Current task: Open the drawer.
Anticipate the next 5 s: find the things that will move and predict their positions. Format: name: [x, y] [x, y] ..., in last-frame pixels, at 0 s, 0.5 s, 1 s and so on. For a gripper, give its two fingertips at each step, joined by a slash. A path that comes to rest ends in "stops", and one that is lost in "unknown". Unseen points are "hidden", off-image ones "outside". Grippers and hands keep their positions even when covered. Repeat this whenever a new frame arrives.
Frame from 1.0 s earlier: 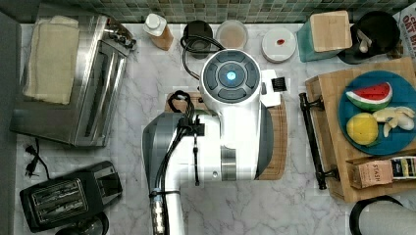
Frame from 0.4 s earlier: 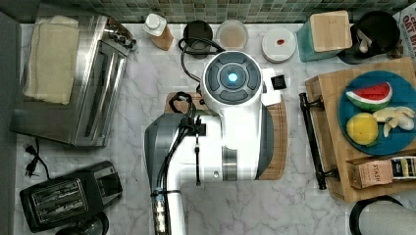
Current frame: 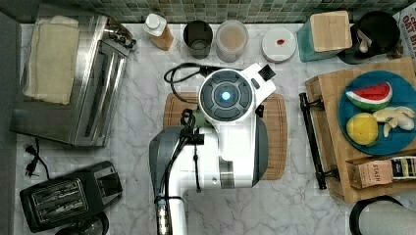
gripper: [251, 112]/[217, 107] [257, 128]/[225, 134] [273, 128]/[243, 136] [299, 126]/[269, 135] [313, 135]/[284, 140] [322, 127]/[294, 136] [325, 136]/[297, 144] [326, 141]/[298, 147] [322, 136]/[294, 141] [318, 137]/[292, 143] [318, 137]/[291, 142]

